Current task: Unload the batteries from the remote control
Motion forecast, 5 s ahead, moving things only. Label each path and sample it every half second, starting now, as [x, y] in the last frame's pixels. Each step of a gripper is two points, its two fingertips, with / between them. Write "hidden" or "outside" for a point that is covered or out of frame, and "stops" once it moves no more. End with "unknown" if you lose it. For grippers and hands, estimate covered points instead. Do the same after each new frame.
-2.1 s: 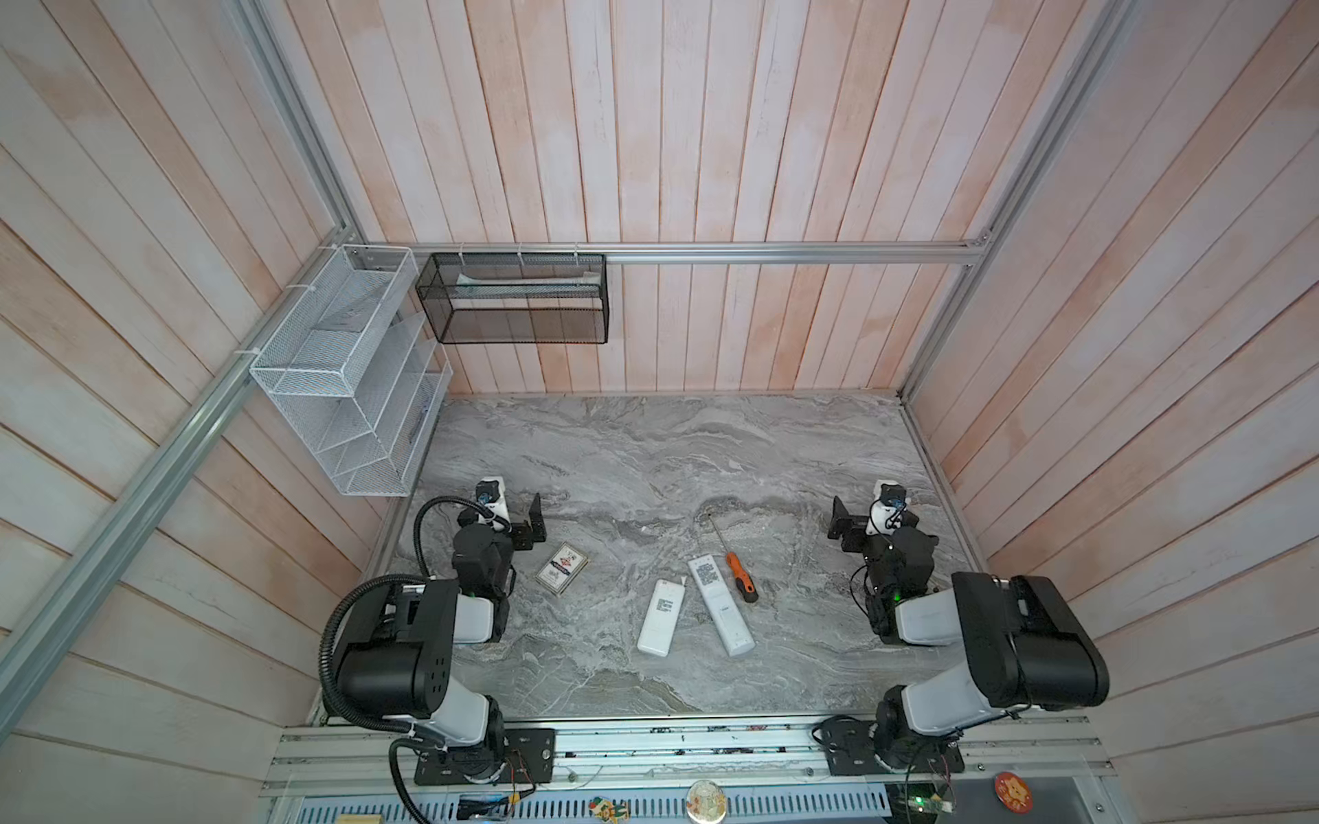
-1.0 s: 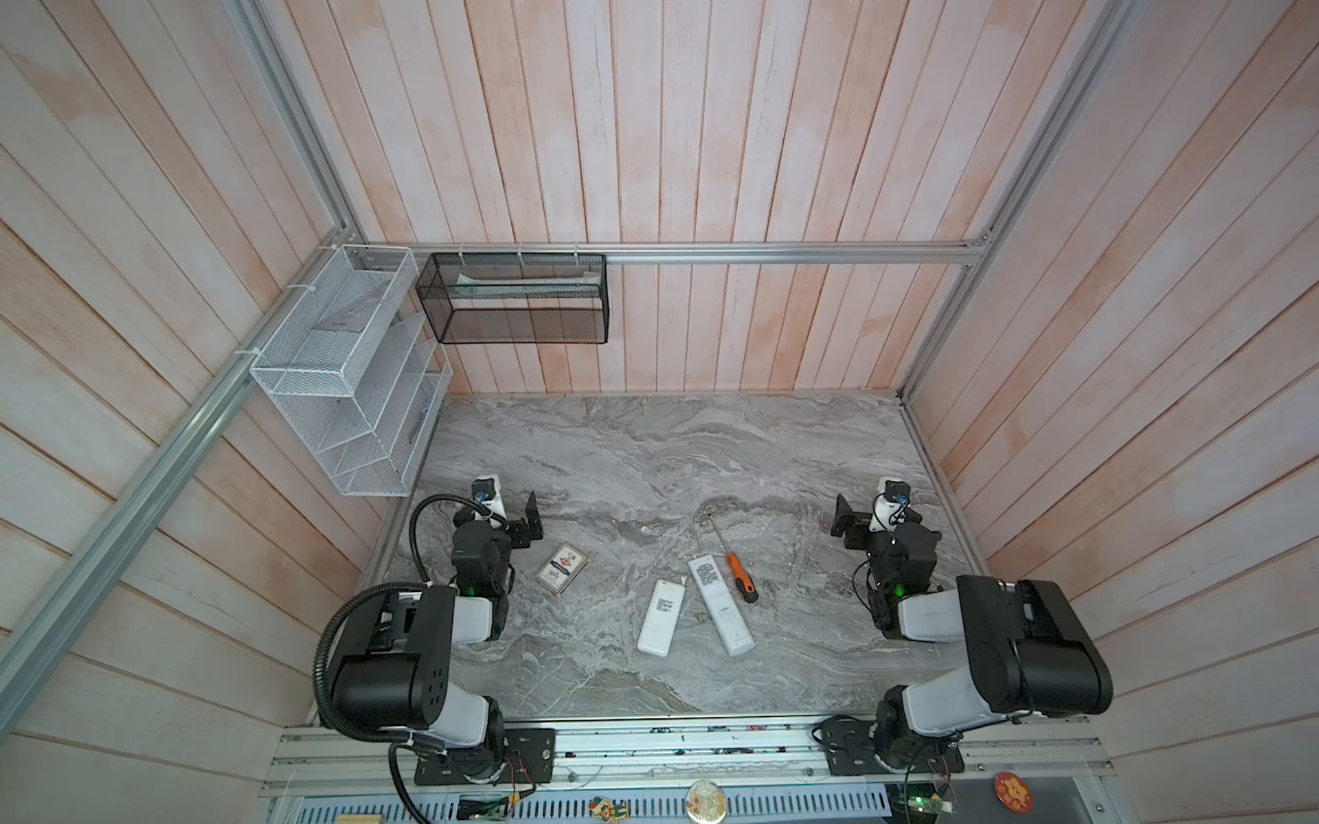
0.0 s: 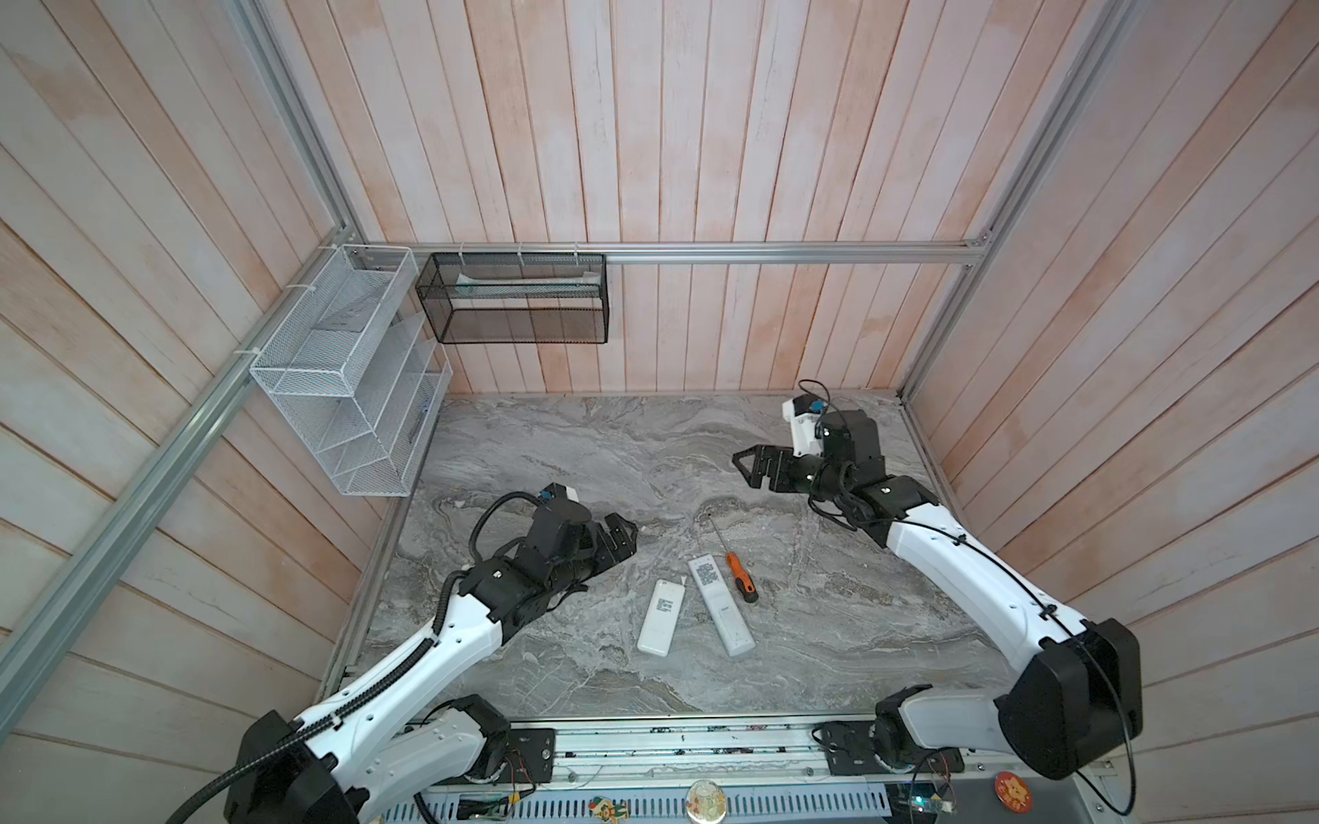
long white remote control: [721, 606] [721, 606] [721, 606] [721, 606] [721, 606] [710, 590] [681, 579] [660, 582] [653, 582] [646, 573] [640, 561]
white battery cover: [732, 628] hidden hidden hidden hidden hidden hidden hidden hidden hidden [666, 579]
robot's left gripper: [591, 553]/[633, 528] [614, 593]/[655, 566] [617, 601]/[658, 573] [613, 598]/[652, 571] [599, 616]/[635, 590] [616, 611]/[651, 586] [637, 587]/[668, 564] [634, 555]/[651, 538] [634, 551]/[644, 541] [632, 548]/[636, 543] [615, 540]/[618, 534]
robot's right gripper: [737, 456]/[777, 459] [709, 596]/[746, 584] [718, 648]/[752, 636] [714, 631]/[745, 622] [714, 625]/[738, 618] [709, 609]/[732, 601] [678, 601]/[698, 590] [655, 610]/[673, 595] [655, 612]/[673, 595] [648, 608]/[672, 586] [686, 550]/[712, 554]

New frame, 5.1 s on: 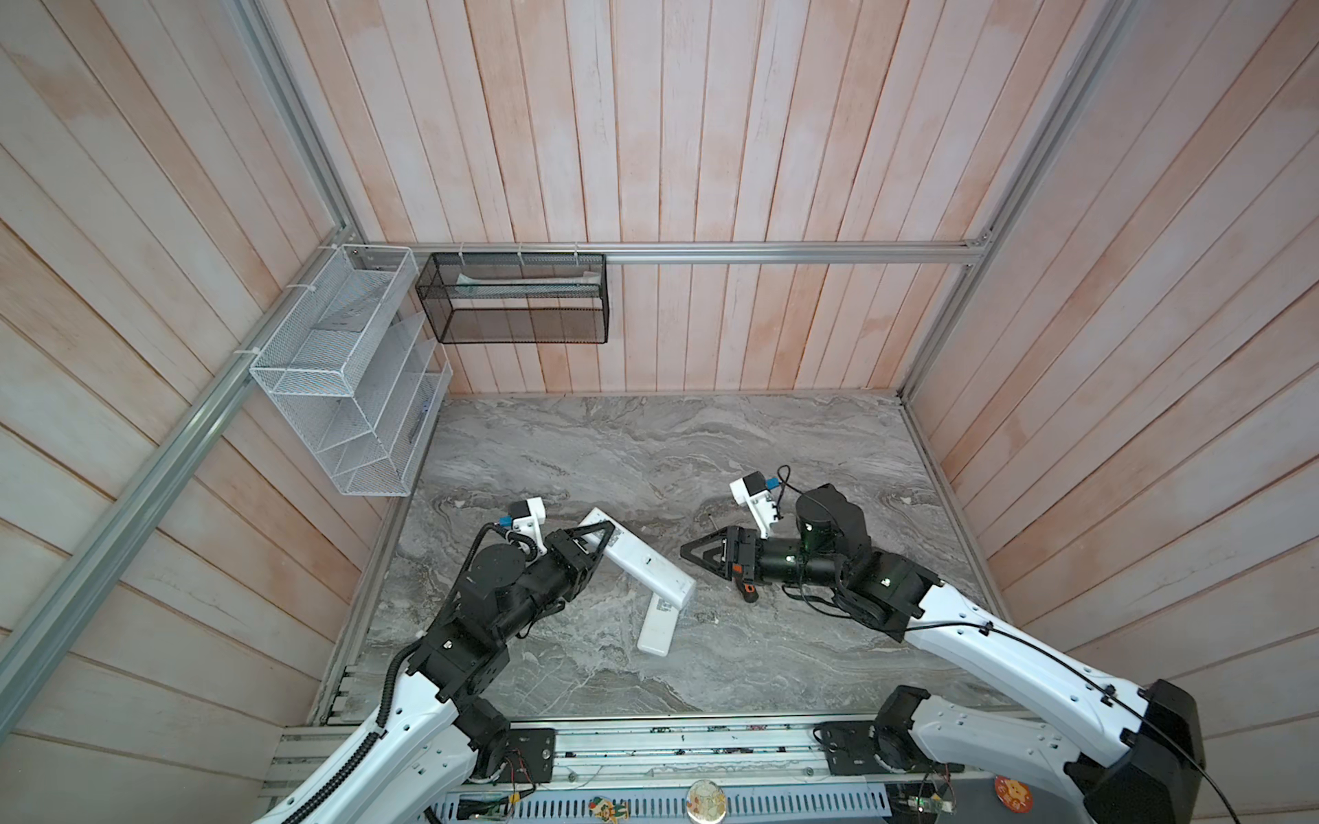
long white remote control: [639, 558] [637, 545] [636, 534] [641, 535] [649, 554] [655, 566] [649, 569] [634, 587] [605, 601] [583, 605] [575, 602]
white battery cover: [666, 579] [665, 563] [665, 551] [670, 551] [681, 564] [688, 571] [682, 574] [664, 595] [633, 609] [609, 609] [600, 601]
robot's left gripper: [610, 532]/[612, 526] [604, 514]/[604, 508] [606, 507]/[605, 501] [607, 511]/[606, 497] [617, 546]/[620, 524] [625, 561]/[628, 546] [624, 558]/[625, 553] [614, 576]/[618, 571] [586, 599]/[593, 595] [568, 597]/[576, 592] [554, 602]/[560, 597]
robot's right gripper: [682, 551]/[703, 557] [670, 548]/[681, 557] [667, 546]/[672, 553] [672, 542]/[675, 545] [690, 552]/[692, 555] [692, 569]/[693, 571] [695, 565]/[699, 570] [701, 556]/[728, 564] [670, 607]/[705, 609] [624, 597]/[660, 595] [606, 596]/[641, 594]

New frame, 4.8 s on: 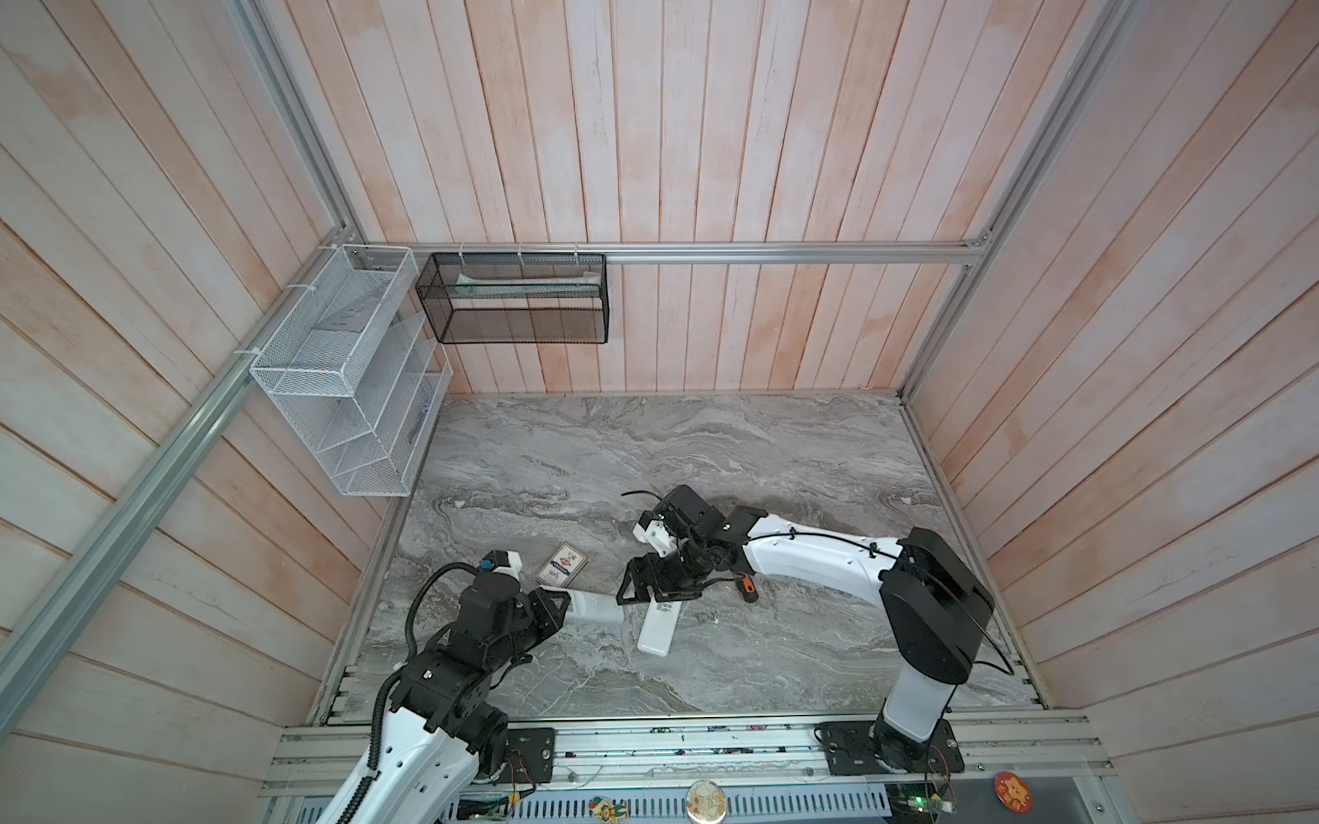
white battery cover: [600, 608] [600, 593] [600, 604] [600, 606] [600, 606] [600, 606] [600, 606] [598, 604] [596, 602] [601, 599] [620, 587]
robot's right gripper: [618, 602]/[654, 600] [596, 598]/[631, 595] [591, 601]/[627, 597] [588, 606]/[625, 603] [586, 613]/[623, 610] [586, 611]/[620, 608] [586, 606]/[619, 608] [585, 604]/[618, 605] [586, 601]/[624, 593] [590, 600]/[630, 589] [615, 576]/[658, 565]

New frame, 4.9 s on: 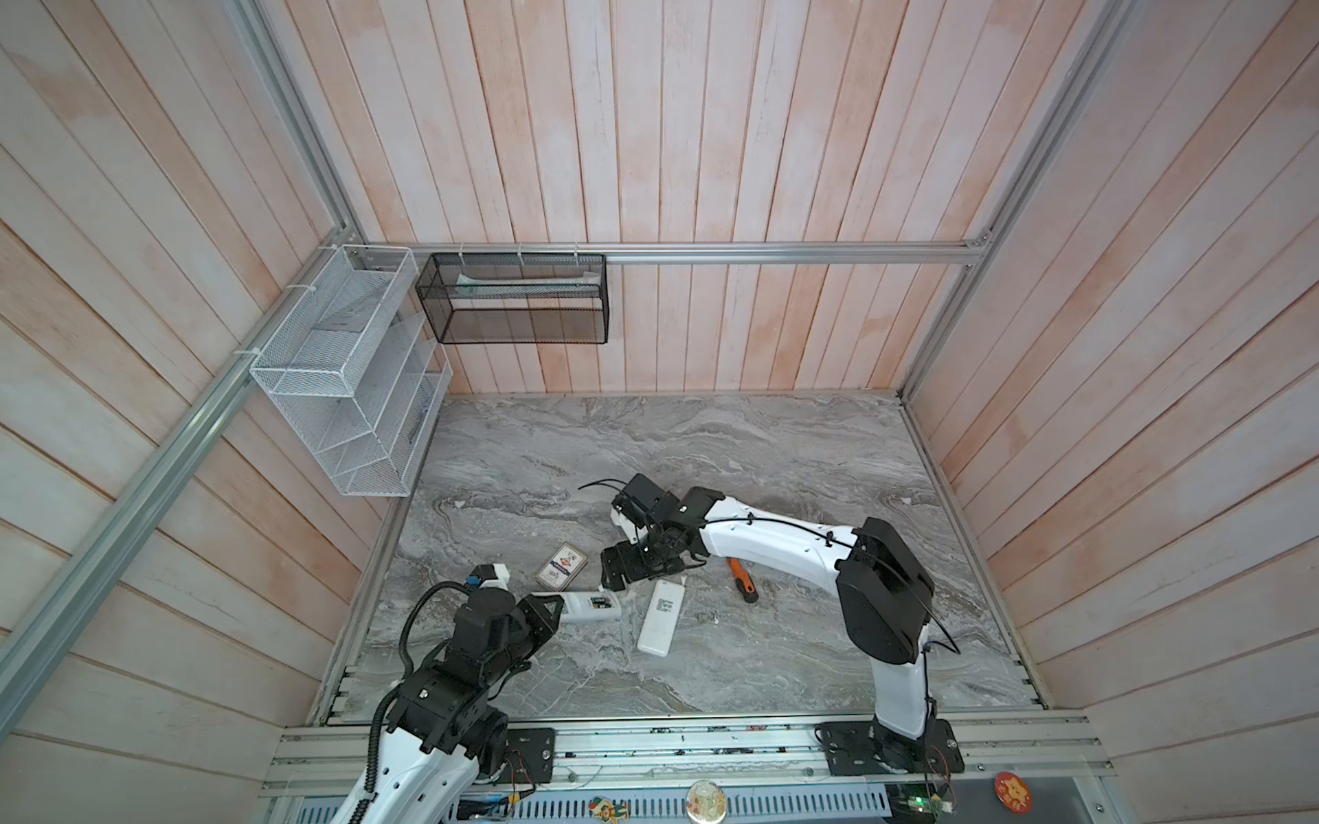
long white remote control: [573, 606] [571, 606] [583, 597] [603, 594] [608, 604] [627, 601] [641, 606] [640, 628] [634, 645] stops
short white remote control: [662, 618] [662, 618] [662, 618] [662, 618] [662, 618] [679, 621] [697, 625] stops
white battery cover: [614, 589] [642, 579] stops
robot's left gripper: [555, 607]/[561, 601] [553, 606]/[559, 600] [562, 596]/[568, 591] [583, 587]/[590, 583] [589, 587]/[597, 585] [612, 583]/[618, 580] [620, 593]/[626, 590] [613, 607]/[625, 598] [593, 625]/[619, 609] [579, 625]/[620, 599] [588, 606]/[617, 580]
robot's right gripper: [604, 585]/[645, 573] [652, 569]/[693, 565] [644, 561]/[679, 559] [671, 550]/[706, 552] [687, 565]/[723, 571] [704, 578]/[741, 585] [715, 587]/[752, 597] [717, 589]/[754, 599] [713, 585]/[753, 593] [715, 584]/[758, 589] [716, 567]/[753, 561]

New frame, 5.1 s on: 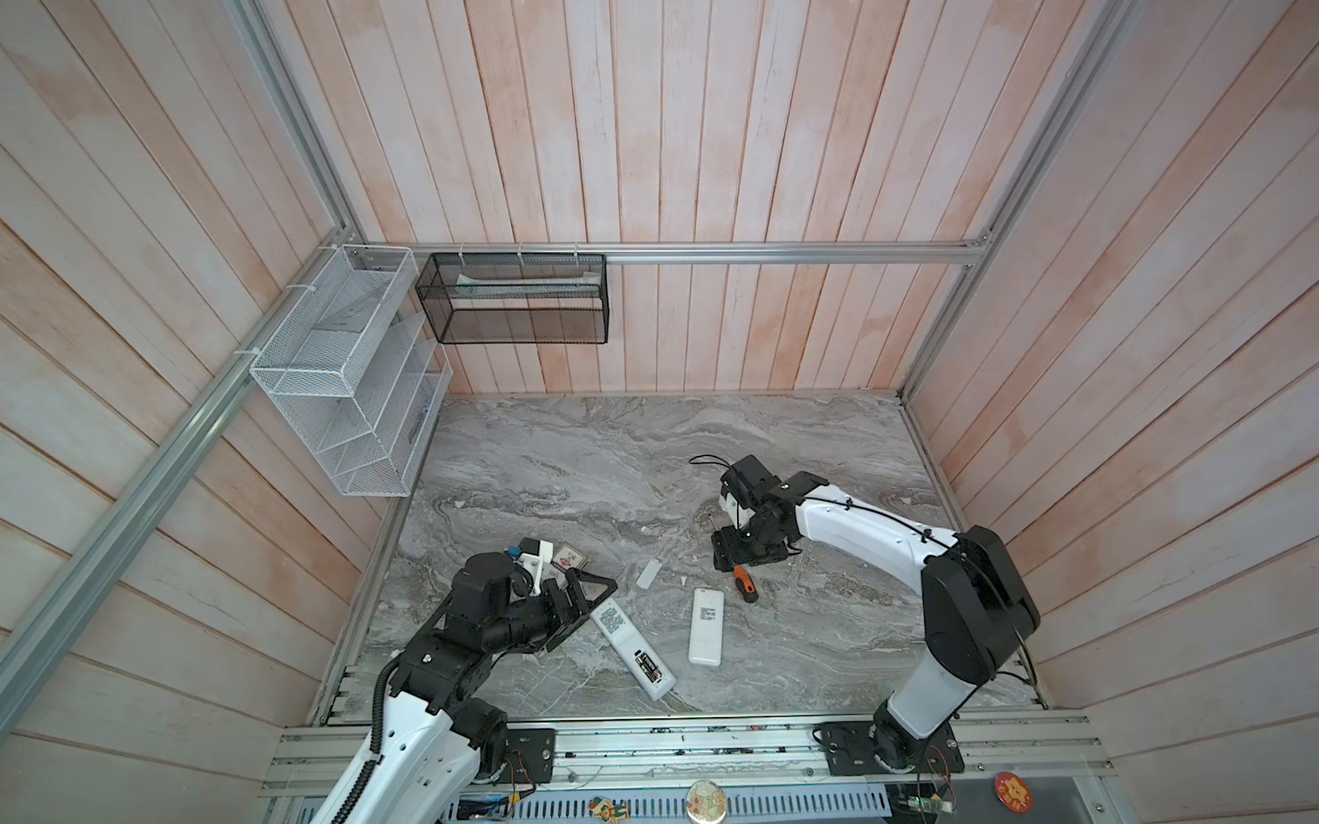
orange and black screwdriver: [736, 564] [736, 564] [736, 564] [736, 560] [680, 509] [645, 534] [641, 538] [633, 538] [630, 540] [627, 531] [622, 496]
robot's left gripper: [589, 613]/[616, 585] [593, 620]/[618, 589] [595, 618]/[620, 588] [596, 619]/[620, 588] [611, 568]/[630, 544] [614, 523]/[626, 507] [613, 512]/[620, 501] [609, 513]/[615, 505] [609, 510]/[610, 509] [601, 504]/[603, 503] [586, 480]/[586, 477]
robot's right gripper: [716, 566]/[751, 559] [726, 576]/[752, 570] [735, 591]/[755, 587] [736, 585]/[749, 582] [691, 546]/[704, 538] [663, 570]/[674, 558] [660, 575]/[671, 564] [649, 576]/[661, 564] [648, 579]/[660, 566] [636, 573]/[669, 542] [684, 478]/[711, 481]

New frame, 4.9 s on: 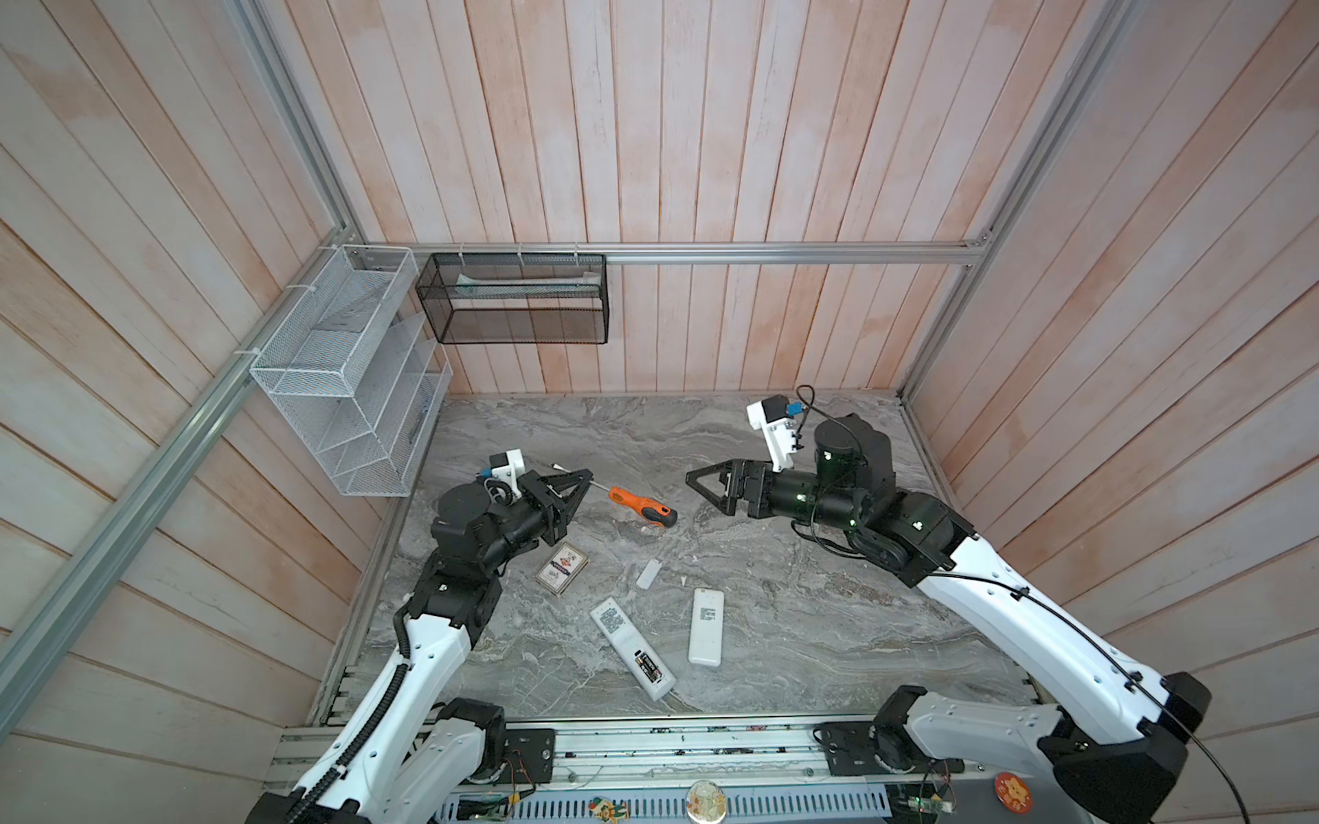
orange and black screwdriver: [622, 496] [621, 495] [621, 493] [619, 492] [618, 492] [621, 495] [666, 518] [694, 631] [694, 681] [694, 671] [701, 649]
robot's left gripper: [590, 475]/[590, 473] [576, 473]/[576, 471] [584, 476]/[583, 474] [583, 477]/[583, 475] [584, 477]/[583, 475] [584, 476]/[583, 474] [563, 509]/[563, 478] [575, 568]/[587, 533] [581, 583]/[592, 548] [582, 591]/[593, 555] [582, 602]/[603, 569]
robot's right gripper: [686, 478]/[717, 478] [655, 489]/[675, 496] [626, 494]/[646, 498] [622, 502]/[636, 504] [626, 501]/[635, 502] [627, 500]/[633, 501] [674, 506]/[682, 508] [708, 629]/[718, 628] [694, 688]/[705, 685] [697, 672]/[709, 670] [703, 656]/[715, 654]

